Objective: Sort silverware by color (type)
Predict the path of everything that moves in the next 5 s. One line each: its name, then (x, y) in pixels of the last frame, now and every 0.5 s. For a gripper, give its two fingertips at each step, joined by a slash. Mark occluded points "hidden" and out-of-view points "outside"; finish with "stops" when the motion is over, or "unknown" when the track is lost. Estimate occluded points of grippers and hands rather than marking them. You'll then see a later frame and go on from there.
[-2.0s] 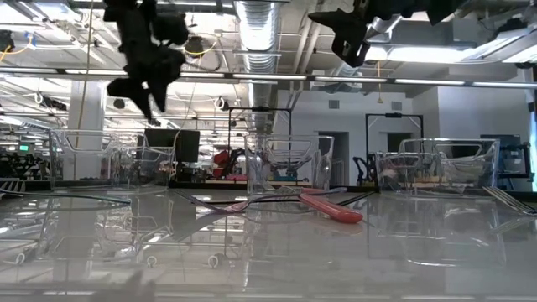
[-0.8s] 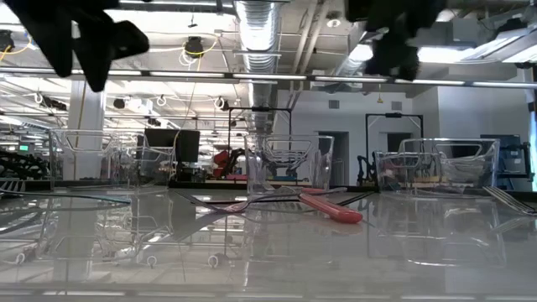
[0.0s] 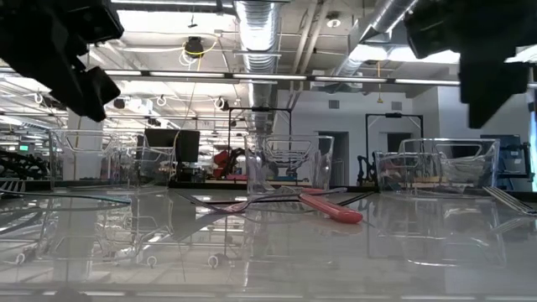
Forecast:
iridescent fork: (55, 195) (55, 195) (55, 195) (13, 164) (127, 95) (158, 76) (158, 70) (158, 63) (193, 58) (201, 72) (196, 91)
robot's left gripper: (101, 115)/(79, 98) (62, 170)/(43, 168) (52, 208)/(35, 213) (95, 174)/(95, 175) (187, 80)/(187, 79) (194, 65)/(194, 65) (194, 65)/(194, 64) (195, 57)/(195, 57) (225, 51)/(225, 50) (232, 67)/(232, 66) (227, 89)/(227, 88)
robot's right gripper: (458, 109)/(468, 132) (413, 121)/(410, 134) (424, 133)/(415, 141) (429, 136)/(420, 142) (379, 114)/(376, 126) (326, 58)/(320, 76) (309, 31)/(299, 44) (295, 23)/(285, 21) (274, 30)/(264, 23) (277, 74)/(268, 56) (275, 92)/(264, 70)

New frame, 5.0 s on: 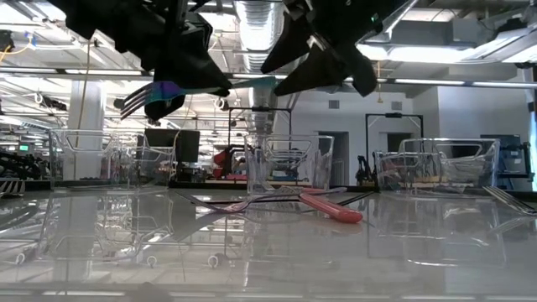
iridescent fork: (196, 91) (196, 92) (192, 89) (191, 89) (194, 86) (239, 84) (327, 83) (393, 104) (416, 130) (420, 150) (421, 171)
robot's left gripper: (227, 89)/(227, 88) (227, 90)/(227, 89) (224, 87)/(225, 86) (225, 86)/(225, 85) (225, 87)/(225, 86) (234, 79)/(237, 62) (230, 46)/(235, 30) (231, 61)/(236, 45) (231, 61)/(236, 45) (230, 59)/(235, 43) (227, 60)/(230, 43)
robot's right gripper: (275, 92)/(264, 70) (273, 90)/(263, 71) (272, 90)/(264, 75) (266, 82)/(259, 67) (263, 79)/(262, 77) (294, 92)/(294, 92) (378, 68)/(378, 68) (429, 99)/(429, 99) (453, 121)/(453, 121) (449, 130)/(455, 130) (414, 112)/(419, 114)

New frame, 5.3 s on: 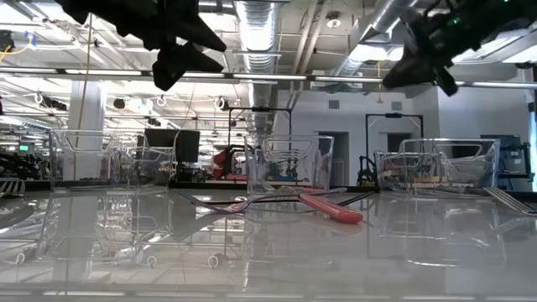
robot's left gripper: (222, 65)/(224, 48) (203, 81)/(200, 68) (206, 65)/(203, 45) (193, 11)/outside outside (119, 62)/(99, 37) (111, 96)/(91, 84) (74, 124)/(58, 111) outside outside (51, 151)/(17, 152)
robot's right gripper: (382, 81)/(385, 86) (362, 50)/(363, 57) (402, 38)/(402, 41) outside outside outside (302, 42)/(320, 74) (211, 65)/(220, 82) (215, 88)/(224, 101) (242, 99)/(250, 113) (243, 92)/(256, 112)

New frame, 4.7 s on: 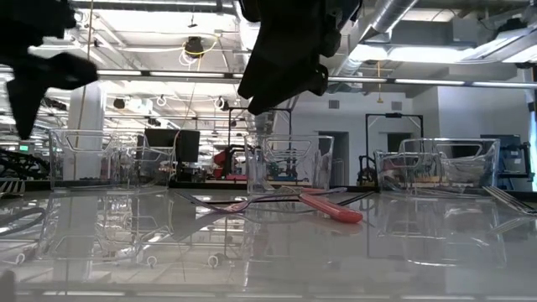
black fork: (7, 192) (7, 192) (7, 192) (7, 192) (18, 199) (101, 117) (127, 62) (132, 72) (121, 108) (108, 122) (104, 143)
robot's left gripper: (21, 139)/outside (43, 162)/(6, 161) (21, 192)/outside (14, 206)/outside (7, 204)/(5, 204) (87, 135)/(86, 135) (145, 41)/(145, 41) (124, 77)/(124, 77) (119, 110)/(119, 110) (101, 114)/(101, 114) (110, 121)/(110, 121)
robot's right gripper: (241, 98)/(251, 113) (247, 86)/(260, 107) (249, 83)/(265, 104) (257, 92)/(273, 111) (274, 103)/(289, 120) (303, 122)/(317, 134) (289, 117)/(304, 131) (269, 97)/(288, 120) (270, 88)/(289, 114) (325, 95)/(335, 114) (328, 93)/(338, 112)

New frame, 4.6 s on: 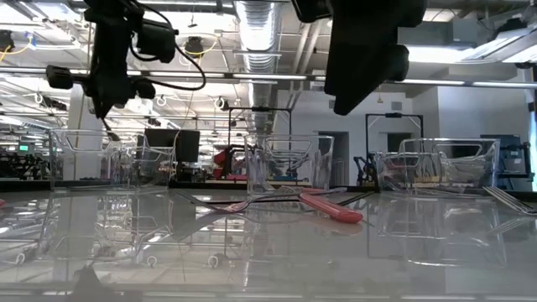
black fork: (106, 124) (103, 147) (101, 171) (99, 185) stops
iridescent fork: (260, 199) (260, 199) (260, 199) (260, 199) (260, 199) (260, 199) (263, 199) (256, 180) (279, 122) (379, 55) (422, 89)
pink-handled fork: (319, 204) (319, 204) (319, 204) (319, 204) (319, 204) (319, 204) (323, 205) (331, 206) (336, 207) stops
black fork: (284, 200) (284, 200) (284, 200) (284, 200) (284, 200) (284, 200) (284, 200) (290, 201) (300, 201) stops
robot's left gripper: (103, 115)/(103, 115) (109, 123)/(109, 123) (128, 114)/(113, 115) (151, 79)/(148, 67) (97, 69)/(76, 39) (140, 121)/(127, 102) (136, 122)/(121, 102) (131, 122)/(114, 102) (134, 121)/(115, 101) (121, 117)/(101, 93) (135, 112)/(121, 89)
robot's right gripper: (323, 97)/(333, 115) (337, 92)/(346, 111) (350, 88)/(360, 110) (319, 80)/(329, 101) (300, 81)/(304, 98) (242, 141)/(245, 147) (251, 189)/(244, 187) (262, 211)/(258, 208) (192, 63)/(192, 63) (342, 36)/(342, 36) (399, 98)/(400, 98)

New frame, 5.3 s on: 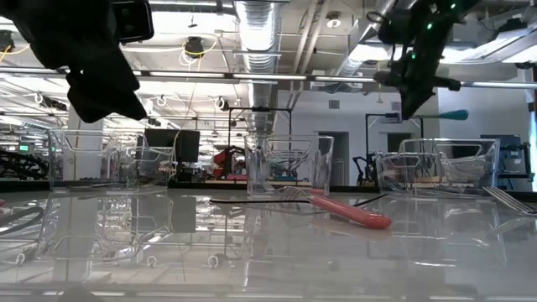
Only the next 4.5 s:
iridescent fork: (421, 117) (426, 142) (428, 178) (428, 184) stops
pink-handled fork: (524, 205) (524, 205) (524, 205) (524, 205) (524, 205) (524, 205) (524, 205) (508, 198) (337, 70) (282, 117)
robot's left gripper: (143, 113)/(135, 90) (157, 111)/(159, 89) (155, 109)/(162, 85) (172, 104)/(176, 83) (177, 110)/(172, 95) (188, 113)/(182, 101) (183, 113)/(176, 98) (182, 114)/(176, 97) (177, 113)/(172, 94) (140, 105)/(129, 80)
robot's right gripper: (404, 115)/(405, 115) (409, 143)/(412, 143) (406, 137)/(417, 135) (378, 80)/(386, 89) (504, 78)/(505, 101) outside outside (535, 219)/outside (323, 73)/(327, 76) (272, 107)/(275, 109)

